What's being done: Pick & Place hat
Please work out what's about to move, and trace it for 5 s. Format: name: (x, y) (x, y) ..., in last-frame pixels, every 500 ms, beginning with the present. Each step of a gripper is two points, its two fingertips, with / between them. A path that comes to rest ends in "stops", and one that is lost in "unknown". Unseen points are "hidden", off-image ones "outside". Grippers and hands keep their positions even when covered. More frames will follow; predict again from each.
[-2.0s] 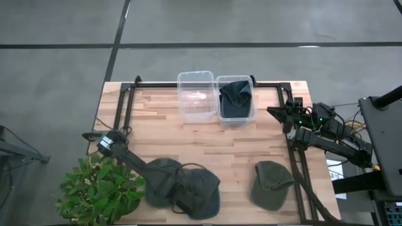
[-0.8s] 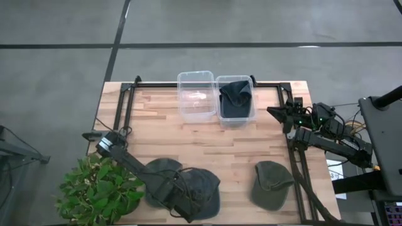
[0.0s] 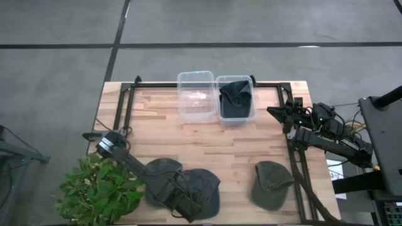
navy baseball cap: (200, 193) (200, 193) (200, 193) (200, 193) (200, 193) (201, 191) (206, 180) (214, 164) (217, 136) (210, 108) (197, 94)
robot's left gripper: (187, 201)/(194, 201) (187, 203)/(194, 203) (183, 201)/(190, 201) (184, 202)/(191, 202) (186, 202)/(192, 202) (190, 199)/(191, 199) (199, 189)/(199, 189) (204, 174)/(205, 174) (206, 146)/(206, 146) (197, 119)/(197, 119) (184, 106)/(184, 106)
robot's right gripper: (267, 109)/(267, 108) (267, 109)/(267, 108) (267, 110)/(267, 109) (267, 110)/(267, 109) (267, 110)/(267, 109) (267, 109)/(267, 109) (267, 109)/(267, 109) (267, 110)/(267, 109) (267, 109)/(267, 108) (269, 107)/(269, 106) (258, 106)/(258, 102)

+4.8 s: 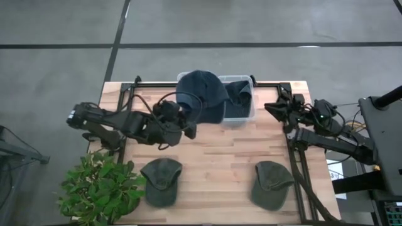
navy baseball cap: (202, 97) (190, 89) (190, 87) (191, 85) (191, 83) (193, 83) (194, 83) (196, 80) (199, 77) (213, 79) (246, 103)
robot's left gripper: (189, 110)/(189, 110) (180, 103)/(180, 103) (182, 100)/(182, 100) (181, 96)/(181, 96) (181, 96)/(181, 96) (183, 97)/(183, 97) (182, 97)/(184, 98) (182, 97)/(184, 98) (176, 93)/(183, 98) (160, 92)/(167, 98) (160, 102)/(166, 107)
robot's right gripper: (265, 107)/(265, 105) (250, 105)/(249, 100) (228, 105)/(228, 97) (214, 100)/(214, 92) (203, 97)/(204, 89) (203, 89)/(203, 89) (204, 88)/(204, 88) (205, 86)/(205, 86) (206, 85)/(206, 85) (217, 78)/(217, 78) (250, 109)/(250, 109)

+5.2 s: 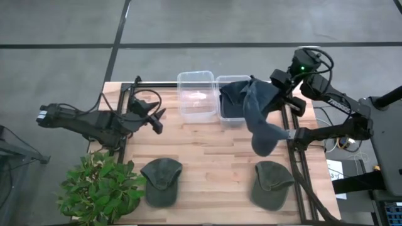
navy baseball cap: (263, 116) (250, 102) (237, 87) (231, 82) (235, 90) (235, 92) (234, 93) (234, 94) stops
robot's right gripper: (261, 114)/(261, 114) (231, 87)/(231, 87) (226, 82)/(226, 82) (241, 84)/(241, 83) (244, 93)/(244, 93) (244, 95)/(244, 95) (241, 97)/(244, 96) (248, 95)/(251, 94) (248, 87)/(250, 86) (243, 93)/(244, 93) (243, 94)/(243, 94)

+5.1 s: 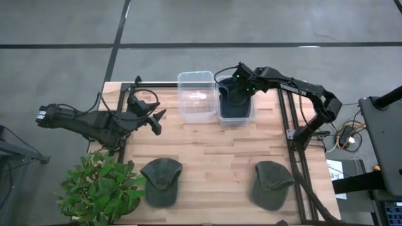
robot's right gripper: (243, 93)/(243, 92) (252, 84)/(252, 84) (240, 87)/(240, 87) (238, 93)/(238, 92) (238, 97)/(241, 96) (238, 92)/(243, 89) (245, 87)/(249, 84) (243, 94)/(244, 93) (241, 97)/(241, 96) (247, 87)/(247, 86) (240, 98)/(241, 97)

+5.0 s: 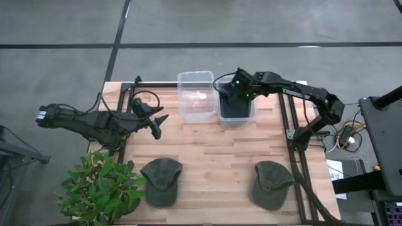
robot's right gripper: (240, 97)/(241, 97) (238, 101)/(239, 101) (238, 99)/(239, 98) (236, 97)/(238, 96) (235, 97)/(241, 93) (243, 112)/(248, 107) (269, 156)/(275, 152) (285, 184)/(294, 181) (281, 194)/(289, 191) (281, 198)/(290, 195) (276, 198)/(284, 196)

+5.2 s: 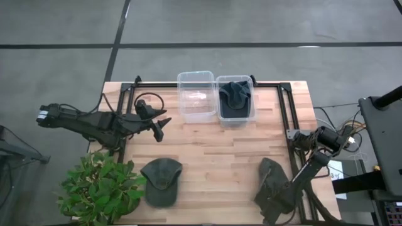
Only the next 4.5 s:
olive green baseball cap: (273, 184) (268, 181) (267, 181) (267, 181) (267, 180) (266, 176) (262, 172) (261, 171) (261, 171) (256, 168)
robot's right gripper: (273, 198)/(282, 196) (269, 191)/(276, 188) (272, 192)/(280, 190) (275, 199)/(284, 197) (272, 200)/(280, 198) (269, 194)/(277, 192) (267, 188)/(275, 185) (269, 186)/(277, 183) (267, 185)/(275, 183) (259, 181)/(266, 179)

